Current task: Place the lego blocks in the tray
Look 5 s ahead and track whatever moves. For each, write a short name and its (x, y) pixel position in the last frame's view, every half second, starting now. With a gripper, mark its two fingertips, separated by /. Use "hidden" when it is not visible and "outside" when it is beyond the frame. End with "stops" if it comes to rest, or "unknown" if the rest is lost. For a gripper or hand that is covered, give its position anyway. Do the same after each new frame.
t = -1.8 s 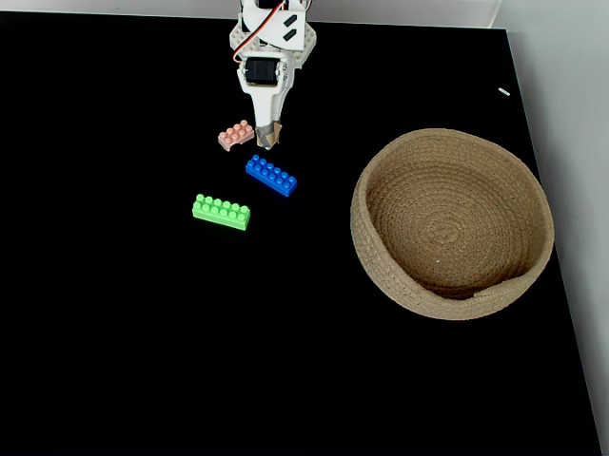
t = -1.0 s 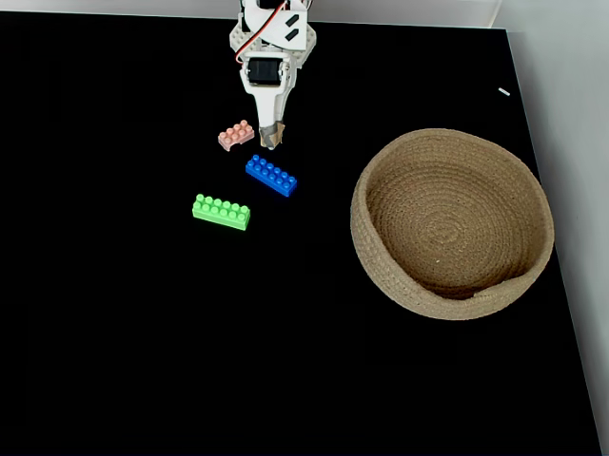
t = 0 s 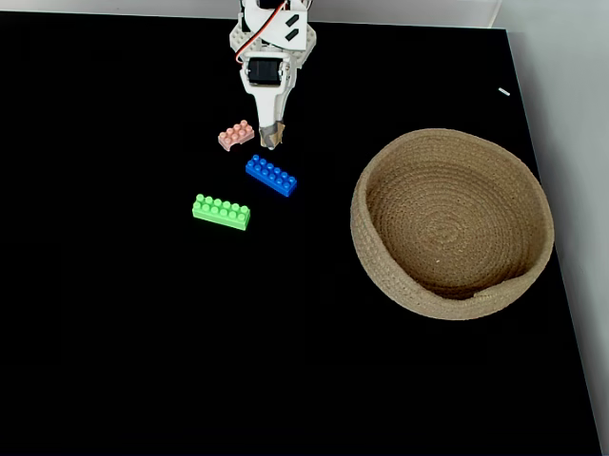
blue lego block: (271, 176) (271, 176) (271, 176) (273, 174) (282, 164) (291, 155) (325, 171) (377, 204) (429, 237) (440, 244) (440, 244)
white robot gripper: (270, 148)/(275, 142) (256, 157)/(270, 140) (244, 170)/(266, 143) (240, 184)/(266, 151) (254, 174)/(273, 148) (268, 164)/(280, 144) (293, 167)/(302, 147) (324, 180)/(333, 154) (354, 193)/(365, 161) (293, 209)/(315, 173) (208, 225)/(245, 186)

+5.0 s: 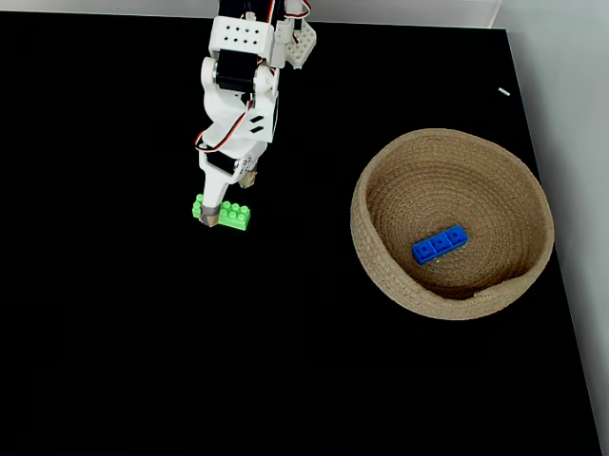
green lego block: (221, 212) (224, 208) (307, 169) (377, 173) (395, 186) (390, 186) stops
white robot gripper: (208, 225)/(245, 186) (226, 227)/(242, 199) (313, 188)/(323, 165) (389, 184)/(388, 162) (354, 195)/(360, 162) (296, 191)/(307, 154) (270, 181)/(272, 147) (252, 175)/(253, 142) (236, 171)/(237, 137) (221, 167)/(221, 133) (232, 162)/(231, 135)

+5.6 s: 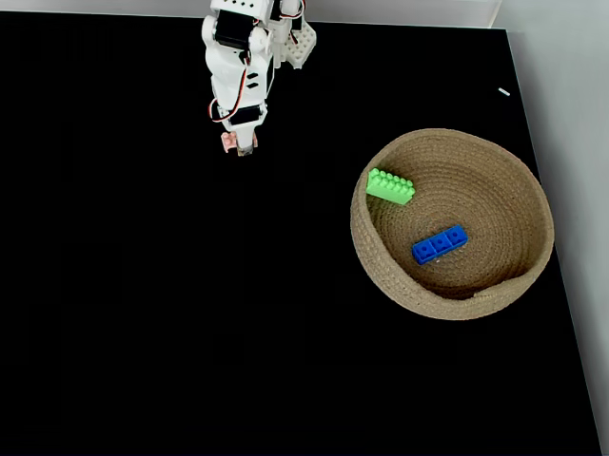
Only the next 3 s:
pink lego block: (239, 140) (316, 152) (418, 197) (470, 218) stops
white robot gripper: (245, 155)/(244, 137) (321, 166)/(318, 147) (424, 179)/(401, 155) (355, 182)/(352, 155) (272, 154)/(275, 147) (265, 149)/(266, 144) (265, 148)/(265, 142)

